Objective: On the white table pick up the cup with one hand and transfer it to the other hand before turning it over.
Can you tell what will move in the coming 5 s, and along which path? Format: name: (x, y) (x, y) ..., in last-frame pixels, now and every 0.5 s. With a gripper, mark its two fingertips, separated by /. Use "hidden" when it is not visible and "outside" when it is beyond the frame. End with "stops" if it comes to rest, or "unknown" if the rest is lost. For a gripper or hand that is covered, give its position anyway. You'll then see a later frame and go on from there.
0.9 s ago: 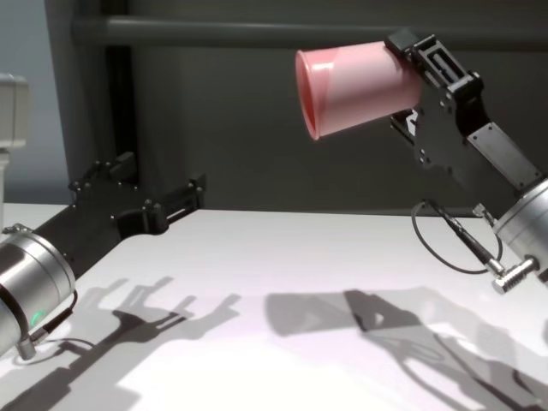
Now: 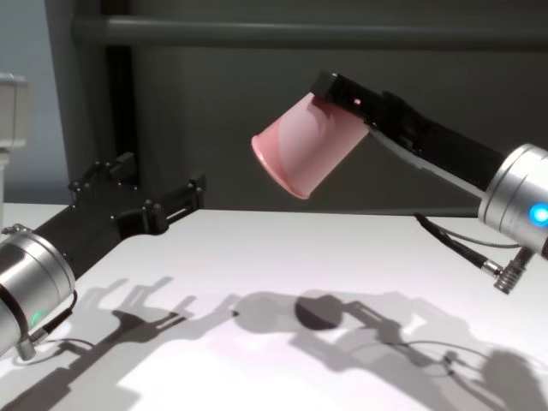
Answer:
pink plastic cup: (310, 142) (312, 161) (308, 212) (304, 234) (305, 255) (305, 270) (306, 279) stops
robot's right gripper: (320, 78)/(349, 107) (296, 113)/(342, 121) (283, 161)/(333, 155) (277, 189)/(326, 181) (277, 211)/(325, 203) (277, 225)/(324, 216) (274, 230)/(326, 221) (274, 213)/(336, 205) (304, 168)/(368, 162) (351, 152)/(417, 146) (390, 171)/(456, 167)

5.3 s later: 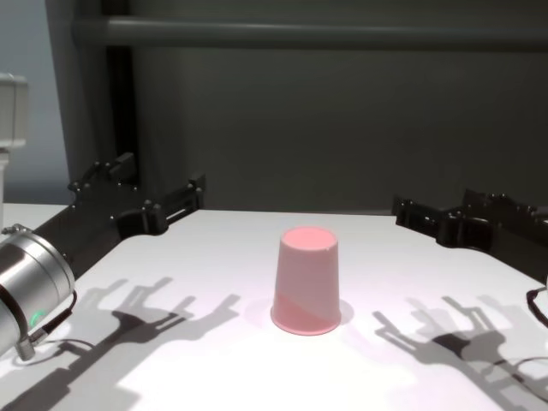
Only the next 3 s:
robot's right gripper: (398, 188)/(464, 185) (401, 205)/(467, 204) (410, 209)/(477, 209) stops

